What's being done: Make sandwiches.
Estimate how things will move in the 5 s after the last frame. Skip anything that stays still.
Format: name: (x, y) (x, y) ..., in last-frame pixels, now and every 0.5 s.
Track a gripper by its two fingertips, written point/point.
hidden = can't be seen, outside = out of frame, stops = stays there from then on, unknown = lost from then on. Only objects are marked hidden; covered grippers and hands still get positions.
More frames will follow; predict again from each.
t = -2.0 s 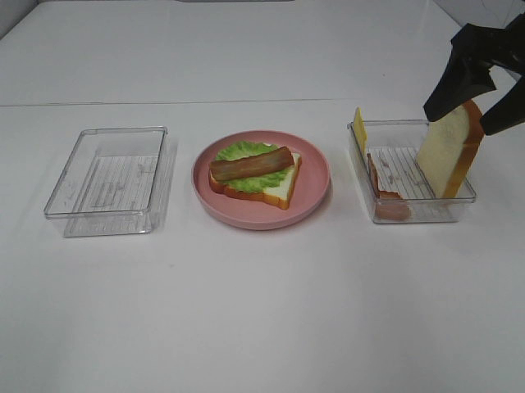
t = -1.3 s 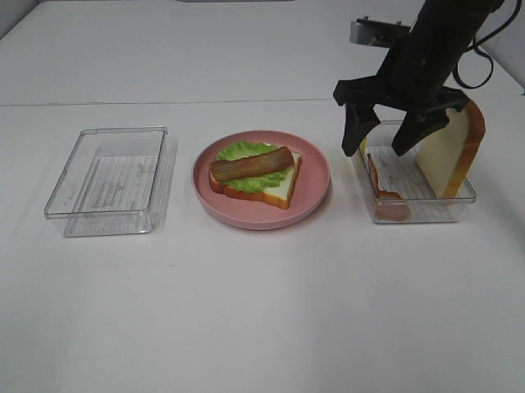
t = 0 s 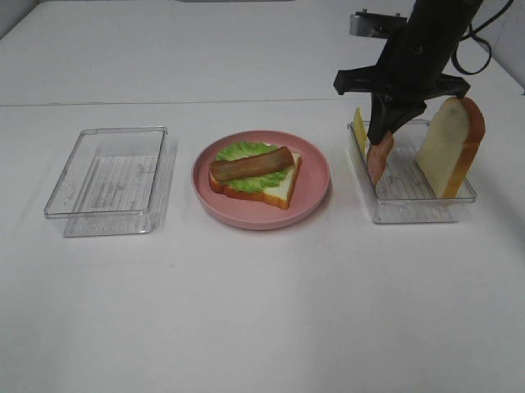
pinkish bacon strip: (379, 160) (309, 137) (239, 114) (214, 131) (239, 140) (266, 166) (272, 172) stops
black robot gripper: (373, 144)/(379, 142) (306, 117)/(313, 115) (239, 90)/(246, 88) (210, 105)/(218, 104) (252, 125)/(258, 124) (259, 136)/(280, 138) (286, 115)/(320, 114) (319, 88)/(365, 80) (347, 79)/(395, 76) (344, 119)/(381, 116) (347, 129)/(376, 125)

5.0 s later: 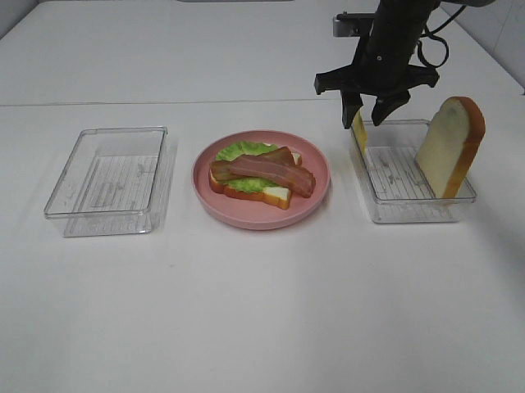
yellow cheese slice: (360, 133) (361, 134) (362, 135) (359, 135) (305, 125) (252, 115) (233, 132) (230, 139) (226, 132) (245, 151) (256, 164)
black robot gripper: (347, 129)/(376, 125) (351, 133)/(372, 129) (355, 137)/(367, 134) (356, 140)/(360, 137) (304, 125)/(309, 123) (252, 110)/(257, 110) (232, 126)/(237, 126) (228, 133)/(233, 133) (223, 125)/(229, 125) (254, 146)/(260, 144) (258, 153)/(289, 157)

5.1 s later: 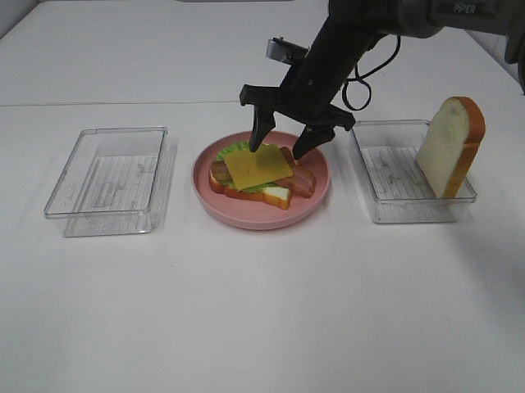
white bread slice: (450, 147) (450, 147) (450, 147) (450, 147) (450, 147) (448, 145) (432, 100) (398, 69) (291, 93) (237, 127) (236, 147)
black robot gripper: (253, 151)/(296, 159) (295, 106)/(346, 104) (399, 80)/(456, 79) (429, 81)/(488, 79) (444, 112)/(500, 114) (448, 133)/(478, 125) (437, 87)/(468, 80) (407, 55)/(437, 50) (303, 81)/(327, 85) (250, 115)/(273, 124) (249, 133)/(272, 141)

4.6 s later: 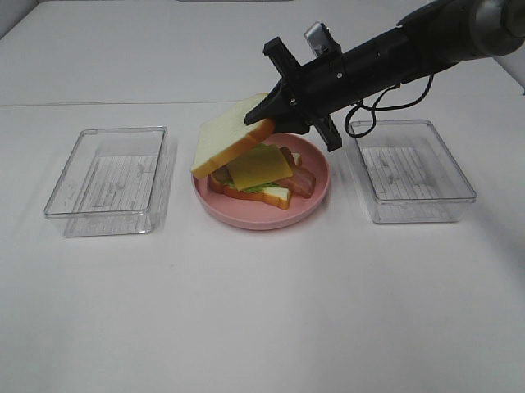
white bread slice: (233, 135) (236, 149) (242, 158) (248, 165) (252, 170) stops
black robot gripper: (246, 123)/(269, 132) (250, 135)/(272, 143) (269, 129)/(303, 139) (293, 119)/(341, 130) (346, 89)/(408, 95) (447, 110)/(506, 110) outside outside outside outside outside

